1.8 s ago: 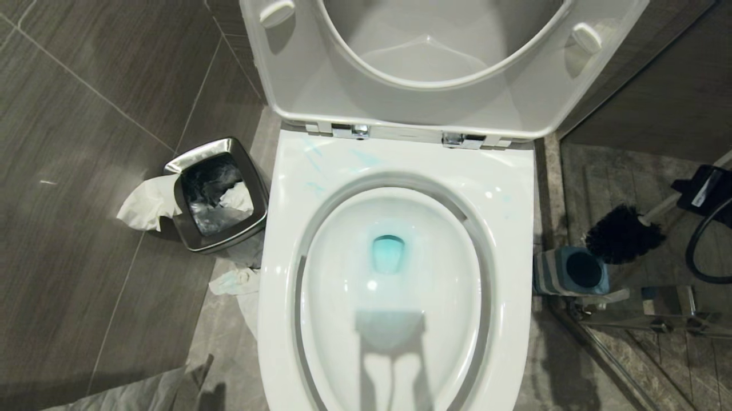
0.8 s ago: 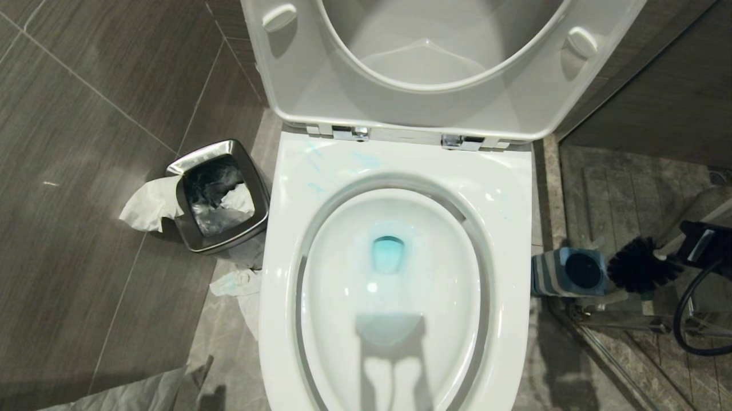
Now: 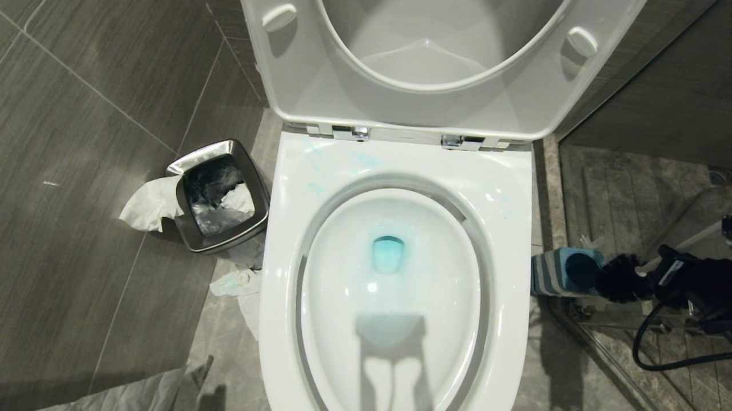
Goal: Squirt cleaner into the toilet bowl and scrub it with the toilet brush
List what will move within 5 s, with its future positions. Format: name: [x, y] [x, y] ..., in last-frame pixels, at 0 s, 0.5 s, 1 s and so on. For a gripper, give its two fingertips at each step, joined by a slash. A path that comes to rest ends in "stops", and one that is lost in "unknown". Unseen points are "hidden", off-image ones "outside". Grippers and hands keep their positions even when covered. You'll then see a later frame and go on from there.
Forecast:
toilet brush with white handle and black bristles: [669, 253] [665, 248] [658, 242] [653, 232] [652, 223] [652, 224] [653, 228] [656, 228] [657, 234] [657, 241] [657, 248]
white toilet seat and lid: [438, 55] [438, 55] [438, 55] [438, 55] [438, 55] [438, 55] [438, 55] [445, 43] [447, 39] stops
robot's right gripper: [658, 253]/[665, 255] [640, 263]/[647, 264] [629, 258]/[636, 259] [628, 242]/[634, 243] [624, 236]/[631, 237] [621, 239]/[627, 241] [619, 248]/[625, 249] [619, 248]/[625, 249] [621, 245]/[628, 247] [610, 244]/[646, 251] [604, 260]/[651, 269]

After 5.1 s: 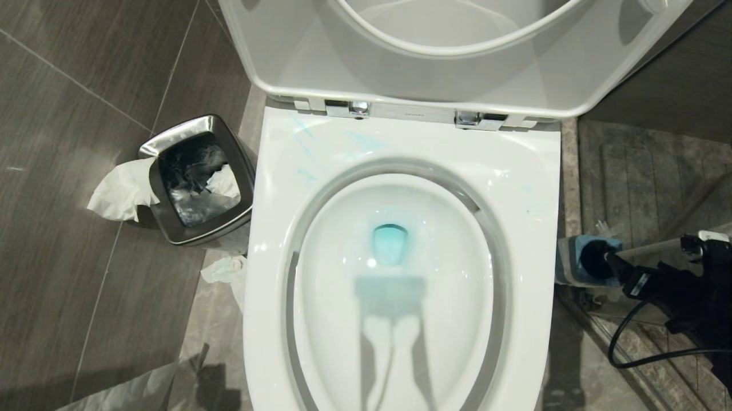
toilet brush with white handle and black bristles: [657, 249] [658, 257] [658, 259] [658, 259] [658, 259] [658, 259] [658, 259] [658, 259] [658, 259] [650, 262] [640, 266]
white toilet seat and lid: [448, 37] [448, 37] [448, 37] [448, 37] [448, 37] [448, 37] [448, 37] [448, 37] [448, 37] [442, 46] [434, 58]
robot's right gripper: [604, 263]/[652, 272] [606, 273]/[658, 282] [606, 302]/[660, 310] [613, 288]/[667, 293] [611, 266]/[664, 268] [614, 241]/[666, 244] [623, 200]/[675, 204] [635, 154]/[688, 156] [654, 150]/[683, 151] [685, 146]/[686, 146] [707, 144]/[708, 144]

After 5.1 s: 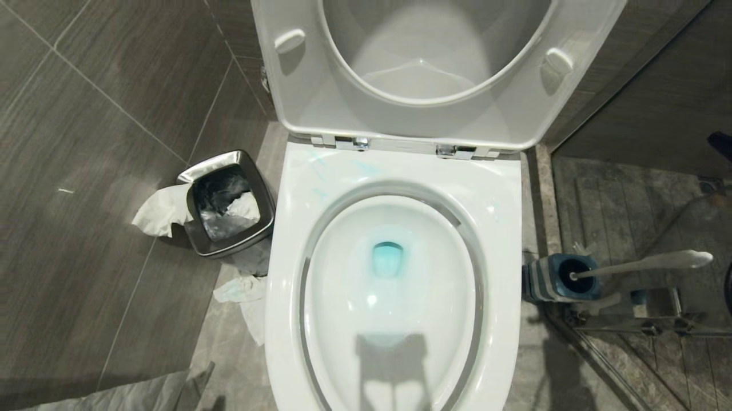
toilet brush with white handle and black bristles: [637, 267] [624, 271] [613, 274] stops
white toilet seat and lid: [432, 62] [427, 68] [423, 73] stops
robot's right gripper: [711, 143]/[712, 143] [709, 159]/[710, 159] [723, 211]/[724, 211] outside outside outside outside outside stops

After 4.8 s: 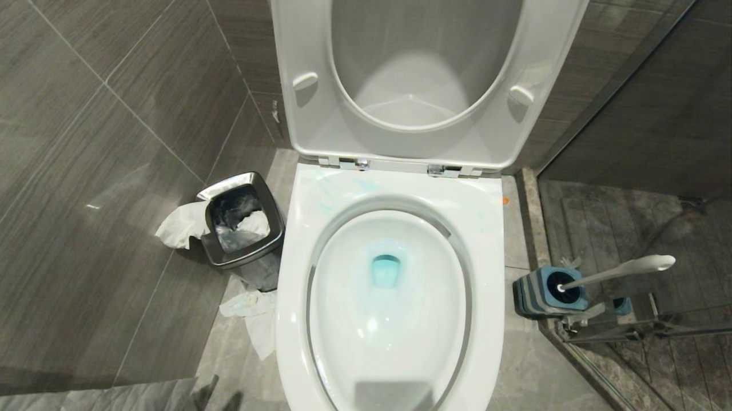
toilet brush with white handle and black bristles: [613, 274] [613, 274] [613, 274] [613, 274] [613, 274] [613, 274] [613, 274] [613, 274] [626, 270] [646, 264] [653, 263]
white toilet seat and lid: [423, 73] [423, 73] [423, 73] [423, 73] [423, 73] [423, 73] [423, 73] [423, 73] [428, 67] [436, 56] [439, 50]
robot's left gripper: outside [16, 172]/[17, 173] outside outside outside outside outside outside outside outside outside

